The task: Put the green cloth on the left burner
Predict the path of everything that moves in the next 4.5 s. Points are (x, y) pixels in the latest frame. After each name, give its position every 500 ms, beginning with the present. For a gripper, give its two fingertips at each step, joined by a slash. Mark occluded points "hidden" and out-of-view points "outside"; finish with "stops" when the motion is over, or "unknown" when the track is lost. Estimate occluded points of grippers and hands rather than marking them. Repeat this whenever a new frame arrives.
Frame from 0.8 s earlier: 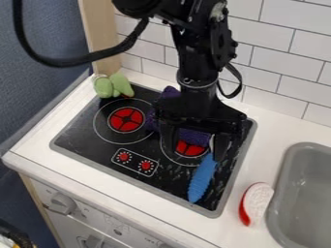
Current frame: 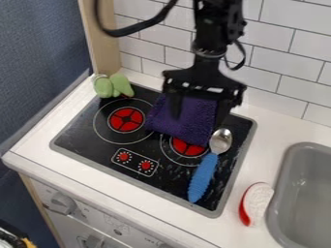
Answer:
purple cloth: (184, 117) (184, 117) (184, 117) (184, 118) (179, 123) (160, 131) (138, 131) (121, 129) (107, 130) (96, 131)
black robot gripper: (175, 118)/(218, 128) (175, 108)/(214, 114) (171, 107)/(207, 109) (168, 115)/(201, 116) (162, 125)/(196, 125) (140, 133)/(177, 132) (118, 132)/(155, 128) (101, 130)/(137, 124) (84, 131)/(121, 124) (71, 132)/(108, 123)

